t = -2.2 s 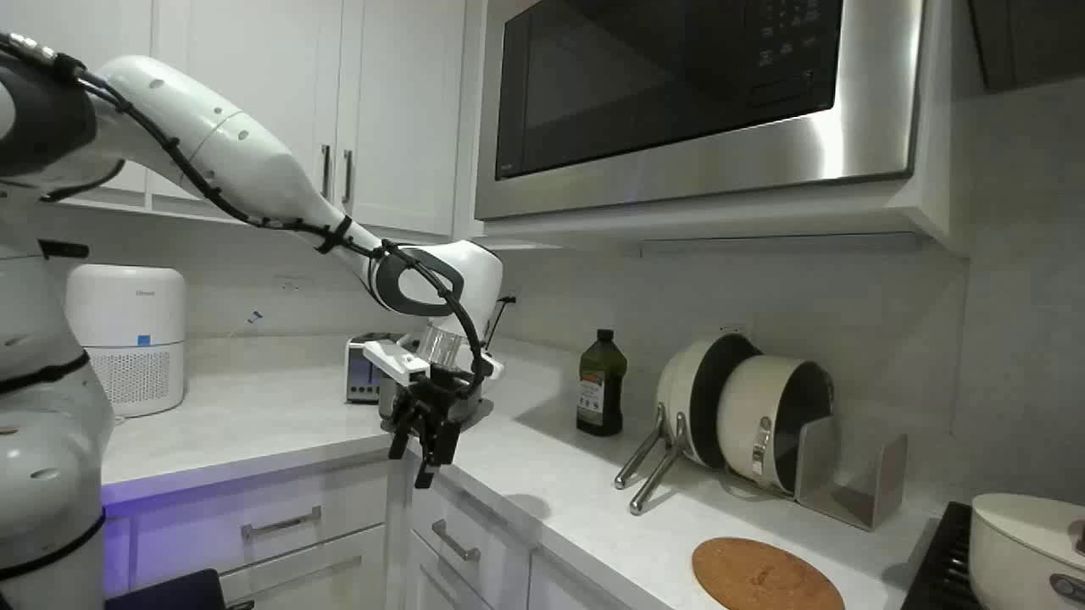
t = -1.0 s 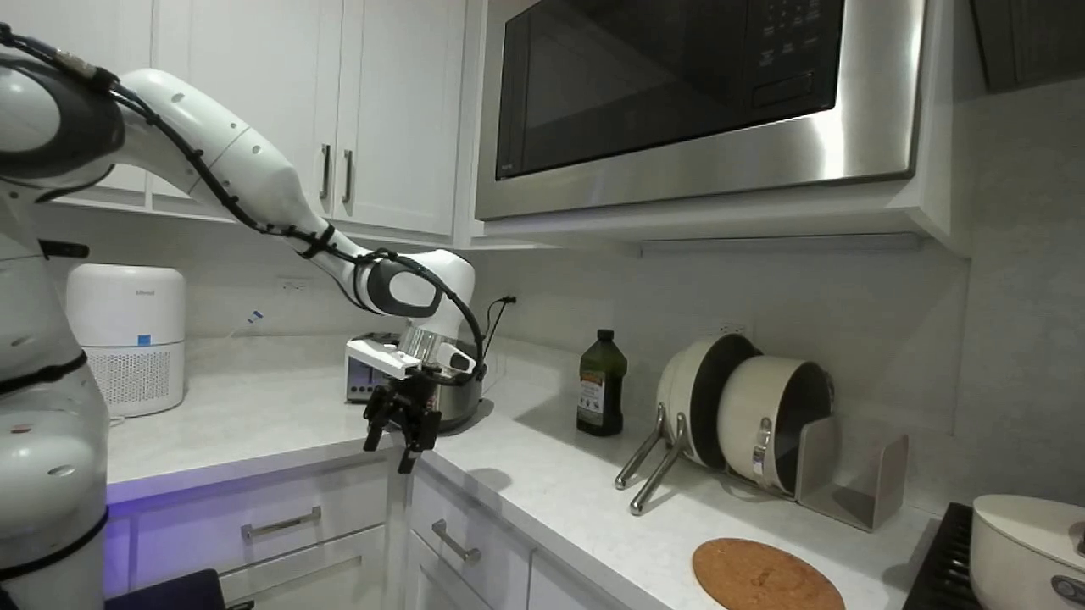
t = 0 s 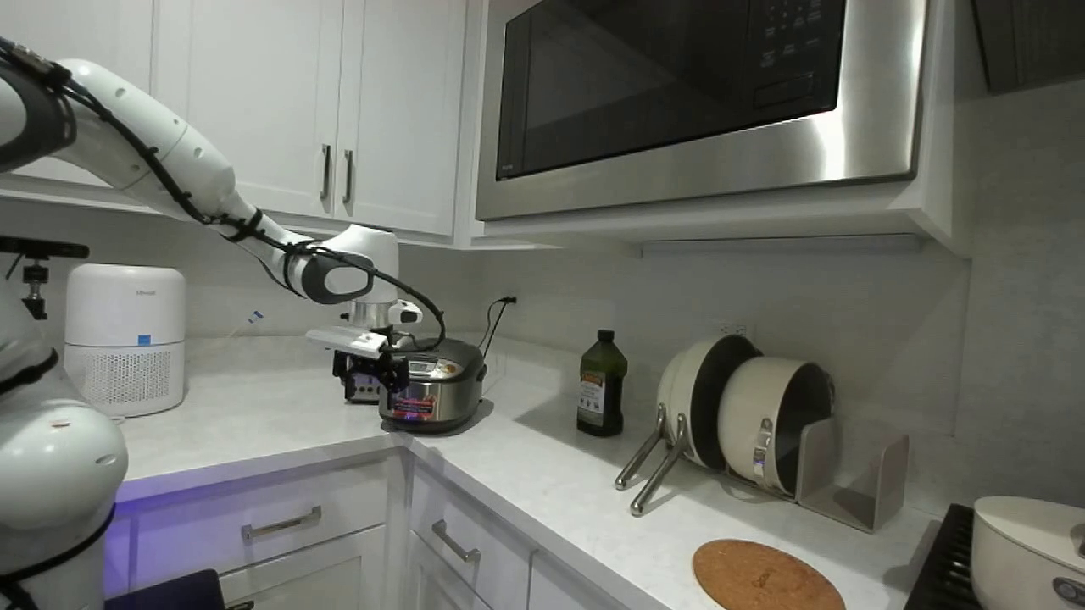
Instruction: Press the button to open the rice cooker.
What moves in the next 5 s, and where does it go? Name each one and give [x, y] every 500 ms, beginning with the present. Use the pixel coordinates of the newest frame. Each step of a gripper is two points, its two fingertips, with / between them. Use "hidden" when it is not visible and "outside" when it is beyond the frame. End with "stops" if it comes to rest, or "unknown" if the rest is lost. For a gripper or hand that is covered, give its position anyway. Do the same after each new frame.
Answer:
gripper: [391, 407]/[352, 398] [399, 370]/[362, 364] [401, 341]/[366, 339] [392, 335]/[378, 336] [399, 340]/[398, 340] [409, 341]/[408, 341] [418, 343]/[418, 343] [426, 346]/[425, 346] [443, 347]/[442, 347] stops

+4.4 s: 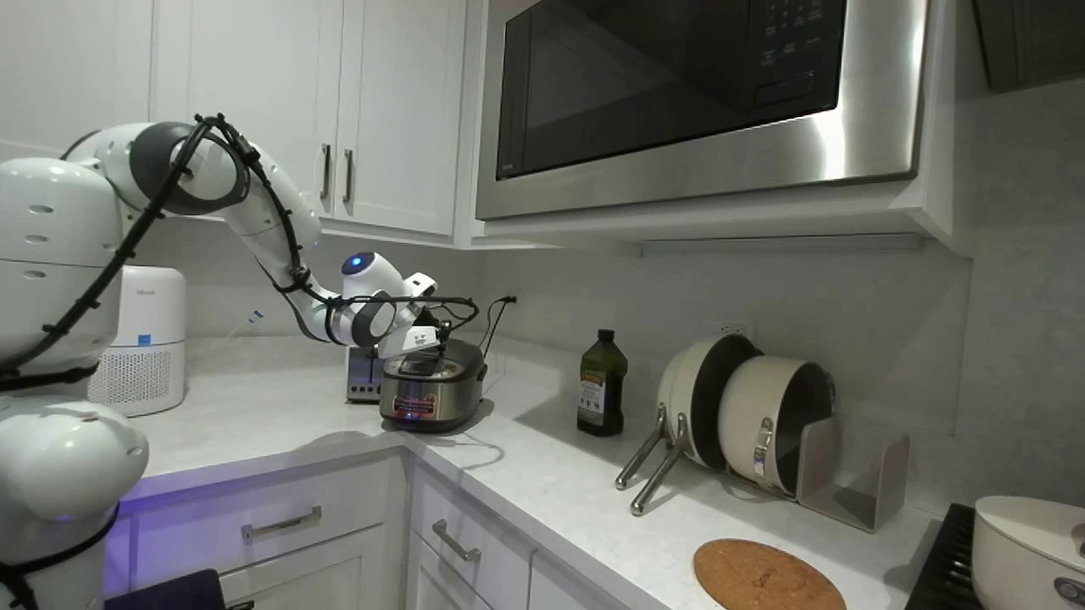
black rice cooker lid: [442, 351] [442, 351] [442, 351] [442, 351] [442, 351] [442, 351] [442, 351] [442, 348] [444, 333] [451, 312] [451, 312]
gripper: [443, 347]/[442, 347] [439, 347]/[438, 347] [422, 347]/[422, 347] [421, 347]/[421, 347] [422, 348]/[421, 348] [421, 348]/[421, 348] [421, 348]/[421, 348] [419, 347]/[419, 348] [404, 347]/[404, 347] [393, 337]/[393, 338] [387, 337]/[387, 337]

